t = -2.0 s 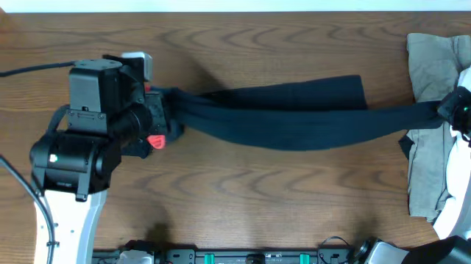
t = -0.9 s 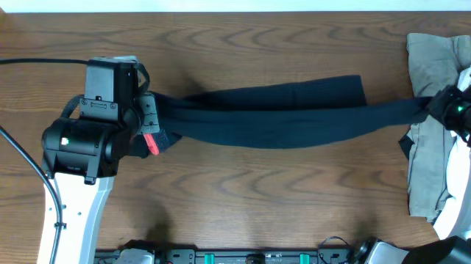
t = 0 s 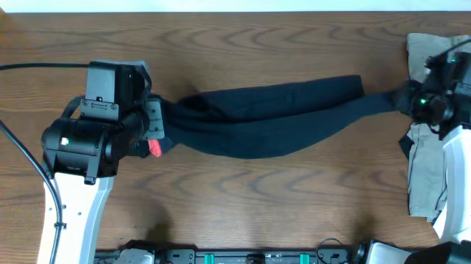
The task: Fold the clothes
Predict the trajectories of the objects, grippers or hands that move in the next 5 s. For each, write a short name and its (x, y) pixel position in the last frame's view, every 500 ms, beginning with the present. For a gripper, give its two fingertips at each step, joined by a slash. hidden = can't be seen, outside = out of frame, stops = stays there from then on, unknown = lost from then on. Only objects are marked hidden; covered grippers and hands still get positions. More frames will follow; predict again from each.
dark leggings with red waistband trim: (258, 118) (262, 128) (253, 125) (253, 126) (258, 129) (265, 132) (266, 137) stops
robot's left gripper: (148, 114)/(150, 114) (145, 143)/(146, 143) (150, 106)/(152, 106) (151, 114)/(156, 113) (144, 130)/(155, 129) (138, 137)/(152, 136) (137, 138)/(157, 137) (175, 121)/(178, 121) (194, 127)/(195, 127) (200, 118)/(201, 118) (188, 68)/(190, 68)
robot's right gripper: (395, 94)/(404, 98) (411, 90)/(417, 93) (385, 80)/(390, 83) (352, 92)/(369, 99) (360, 103)/(363, 104) (392, 100)/(392, 100) (411, 84)/(428, 93) (395, 74)/(410, 84) (385, 78)/(399, 87) (386, 79)/(398, 87) (370, 80)/(381, 87)

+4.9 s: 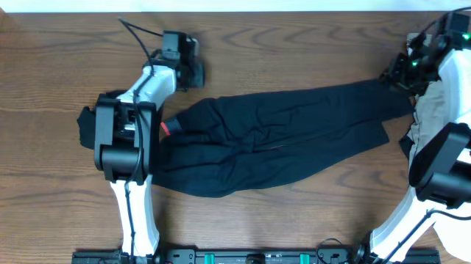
dark leggings with red waistband trim: (265, 139) (265, 139) (265, 139) (265, 137) (264, 133) (263, 131) (263, 131) (263, 124) (256, 103) (255, 98) (255, 98)
robot's left gripper: (194, 75)/(195, 75) (182, 77)/(190, 76) (184, 110)/(193, 110) (189, 115)/(189, 115) (185, 54)/(186, 54) (170, 82)/(183, 79) (172, 92)/(185, 90) (177, 68)/(178, 68) (150, 32)/(152, 31) (135, 76)/(152, 71) (119, 100)/(139, 96)
robot's right gripper: (376, 80)/(388, 87) (360, 79)/(378, 87) (359, 80)/(378, 88) (360, 82)/(378, 90) (360, 82)/(377, 90) (359, 83)/(378, 92) (359, 84)/(378, 92) (359, 83)/(378, 91) (359, 82)/(378, 90) (359, 92)/(379, 101) (374, 85)/(400, 93)

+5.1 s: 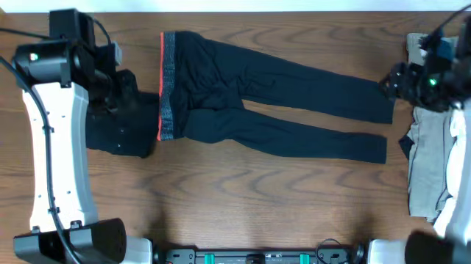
dark leggings with red waistband trim: (255, 98) (255, 98) (255, 98) (255, 98) (255, 98) (255, 98) (258, 99) (272, 101) (270, 105) (268, 110) (267, 111)
robot's left gripper: (120, 107)/(140, 103) (154, 133)/(170, 131) (158, 141)/(174, 137) (162, 141)/(174, 136) (166, 139)/(170, 138) (166, 140)/(170, 138) (167, 140)/(169, 139) (167, 145)/(168, 144) (158, 151)/(159, 151) (158, 155)/(159, 155) (155, 158)/(164, 153)
robot's right gripper: (378, 86)/(407, 95) (369, 109)/(394, 118) (349, 136)/(369, 146) (349, 133)/(369, 142) (360, 137)/(384, 150) (368, 146)/(386, 158) (397, 151)/(397, 151) (431, 137)/(432, 138) (434, 138)/(442, 145) (407, 142)/(423, 156) (396, 148)/(411, 163)

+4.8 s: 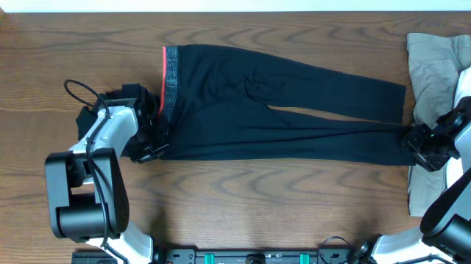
robot's left gripper: (157, 157)/(160, 155) (156, 158)/(166, 153) (162, 158)/(163, 157) (156, 156)/(169, 150) (165, 151)/(165, 151) stops
robot's right gripper: (400, 145)/(415, 160) (394, 154)/(403, 164) (406, 147)/(406, 147) (398, 145)/(409, 157) (398, 139)/(411, 153) (408, 132)/(420, 145) (403, 140)/(413, 150) (410, 133)/(422, 146) (412, 132)/(423, 144) (402, 136)/(411, 146) (402, 141)/(402, 141)

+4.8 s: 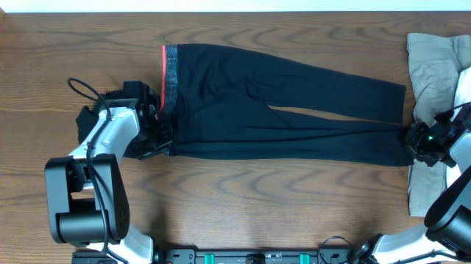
dark leggings with red waistband trim: (267, 110) (267, 109) (267, 110) (267, 110) (267, 110) (267, 110) (267, 110) (264, 114) (267, 118) (268, 118) (272, 119)
robot's left gripper: (165, 149)/(165, 149) (165, 149)/(165, 149) (165, 154)/(166, 153) (158, 155)/(168, 152) (160, 165)/(175, 158) (160, 158)/(173, 151) (155, 157)/(165, 149) (158, 163)/(159, 163) (136, 141)/(137, 140) (128, 140)/(129, 139) (138, 140)/(139, 140)
robot's right gripper: (401, 139)/(405, 143) (416, 129)/(416, 129) (417, 140)/(417, 140) (416, 144)/(416, 144) (416, 144)/(416, 144) (416, 144)/(416, 144) (416, 144)/(416, 144) (416, 145)/(416, 145) (430, 139)/(430, 139) (432, 136)/(432, 136) (433, 136)/(433, 136)

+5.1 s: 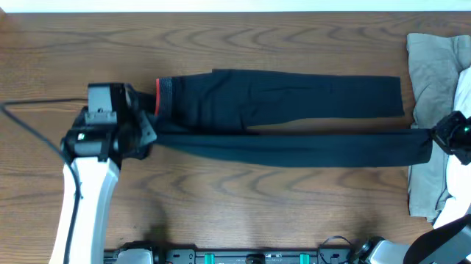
robot's left gripper: (140, 130)/(141, 130) (158, 116)/(159, 115) (166, 111)/(175, 108) (163, 120)/(177, 115) (168, 115)/(182, 110) (183, 117)/(189, 115) (173, 112)/(184, 110) (172, 116)/(183, 114) (169, 111)/(180, 109) (185, 117)/(189, 117) (170, 109)/(185, 108)

